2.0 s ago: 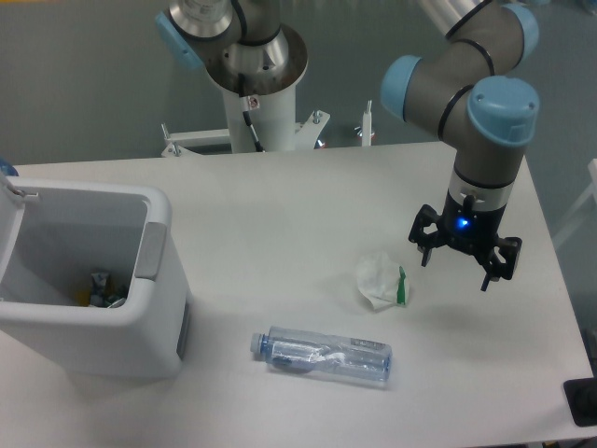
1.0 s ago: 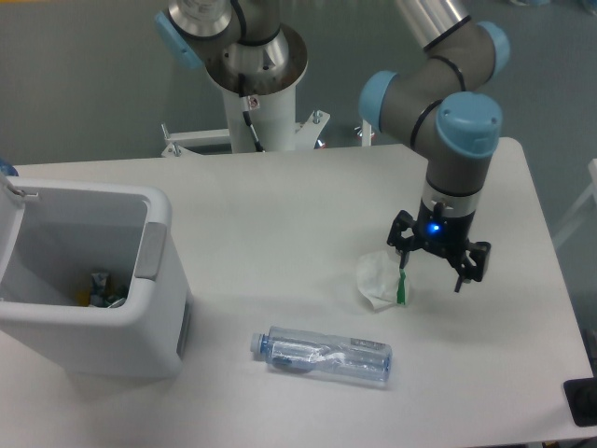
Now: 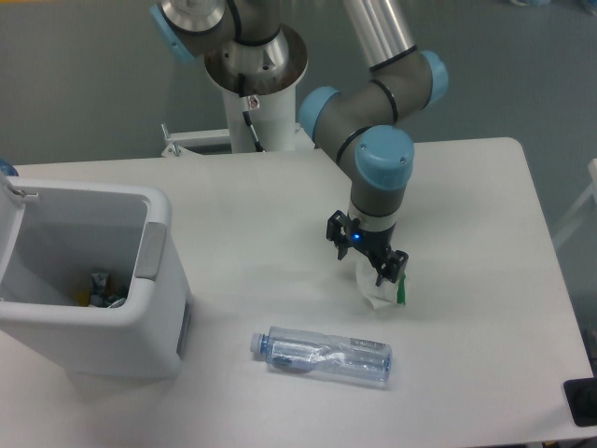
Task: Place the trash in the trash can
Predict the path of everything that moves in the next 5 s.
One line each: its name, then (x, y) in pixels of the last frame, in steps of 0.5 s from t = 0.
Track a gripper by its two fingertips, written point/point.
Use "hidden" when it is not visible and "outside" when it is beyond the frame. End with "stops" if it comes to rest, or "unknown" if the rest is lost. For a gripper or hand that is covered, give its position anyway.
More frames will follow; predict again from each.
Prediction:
crumpled white and green wrapper: (382, 281) (380, 291) (377, 301) (360, 325) (321, 322) (237, 305) (101, 254) (81, 240) (97, 258) (113, 277) (121, 287)
black two-finger gripper: (340, 259)/(379, 285) (351, 272)/(376, 288) (362, 284)/(373, 292) (355, 308)/(360, 310) (321, 296)/(327, 298) (239, 270)/(245, 273) (98, 219)/(105, 222) (63, 198)/(76, 207) (148, 241)/(180, 261) (233, 284)/(283, 314) (278, 308)/(328, 347)

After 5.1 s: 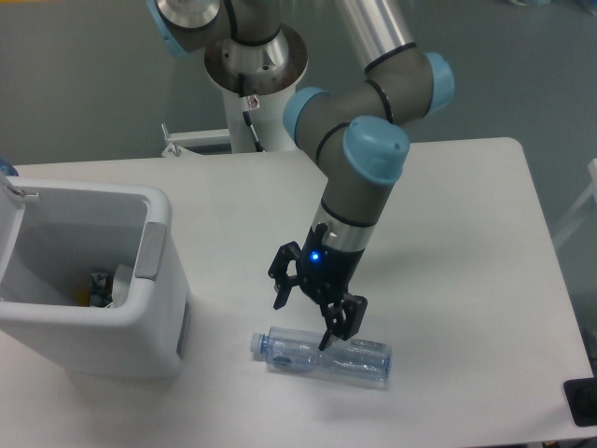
clear plastic bottle: (324, 357) (324, 357) (324, 357) (324, 357) (326, 354) (331, 349) (333, 335) (329, 340) (317, 368) (300, 362) (190, 299)
black two-finger gripper: (276, 308)/(322, 349) (266, 312)/(302, 355) (259, 317)/(290, 360) (260, 326)/(287, 368) (267, 341)/(289, 377) (277, 354)/(294, 381) (282, 360)/(302, 385) (284, 372)/(312, 397) (282, 395)/(326, 419) (262, 388)/(317, 419) (140, 299)/(193, 348)

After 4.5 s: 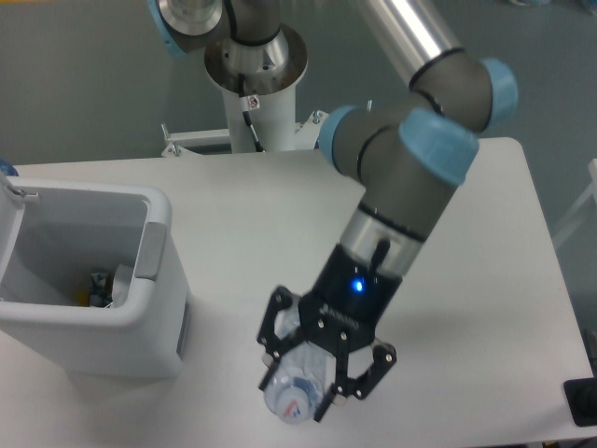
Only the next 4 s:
clear plastic bottle: (300, 362) (190, 299) (73, 247) (74, 255) (74, 264) (74, 276) stops
black two-finger gripper: (262, 388)/(317, 419) (140, 299)/(193, 348) (7, 225)/(50, 290) (3, 214)/(42, 290) (39, 212)/(80, 293) (214, 242)/(282, 305) (327, 285)/(403, 325) (387, 311)/(463, 335) (396, 312)/(470, 330)

